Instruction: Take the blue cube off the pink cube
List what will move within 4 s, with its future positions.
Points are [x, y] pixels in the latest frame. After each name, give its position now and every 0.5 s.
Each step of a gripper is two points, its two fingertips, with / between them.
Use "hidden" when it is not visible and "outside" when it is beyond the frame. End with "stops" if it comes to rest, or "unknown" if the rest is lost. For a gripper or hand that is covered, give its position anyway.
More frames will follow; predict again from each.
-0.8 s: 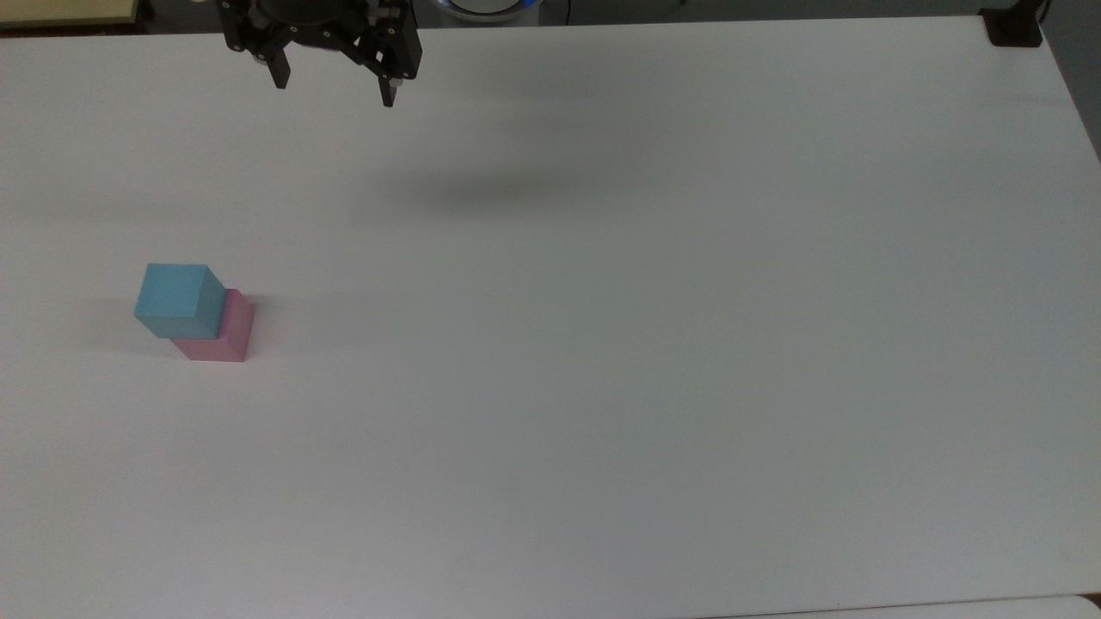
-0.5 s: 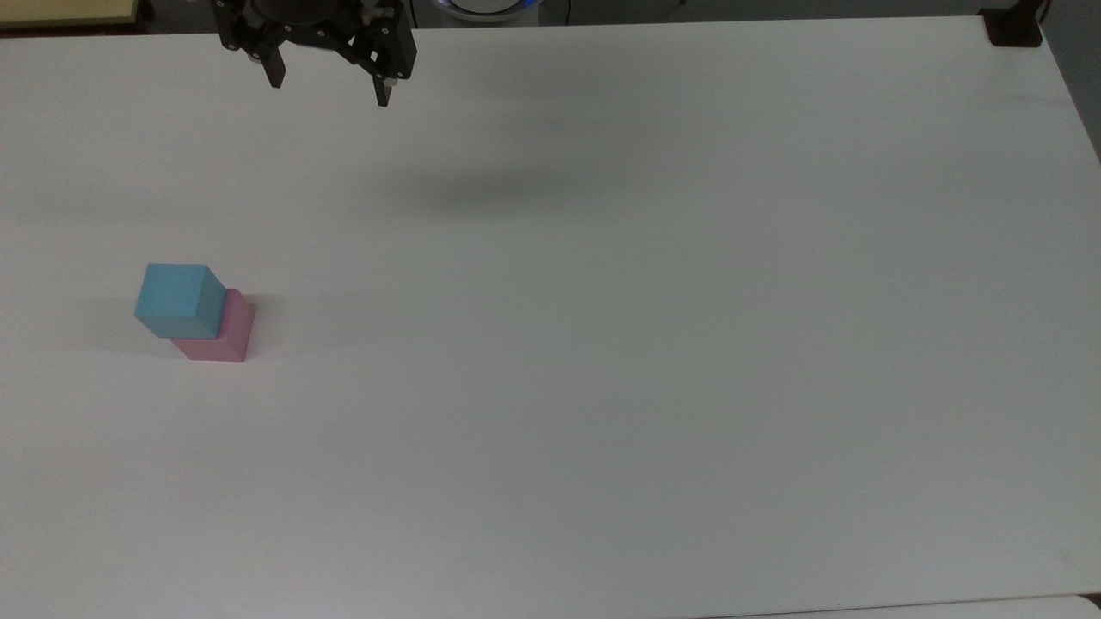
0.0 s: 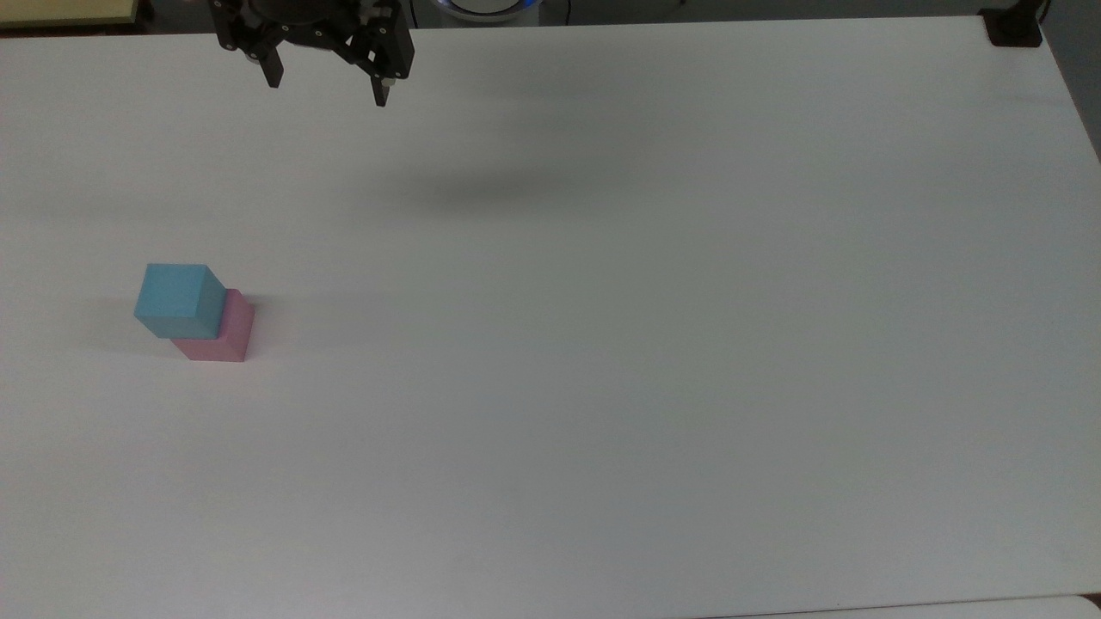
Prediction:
blue cube: [181, 301] [181, 301] [181, 301] [185, 301] [212, 302] [332, 309] [473, 316] [502, 320] [501, 322]
gripper: [279, 81]/[375, 98] [160, 168]/[253, 184] [122, 243]/[205, 261] [136, 276]/[218, 292] [183, 306]/[237, 314] [282, 308]/[337, 311] [471, 315]/[523, 318] [464, 312]/[541, 317] [436, 222]/[522, 230]

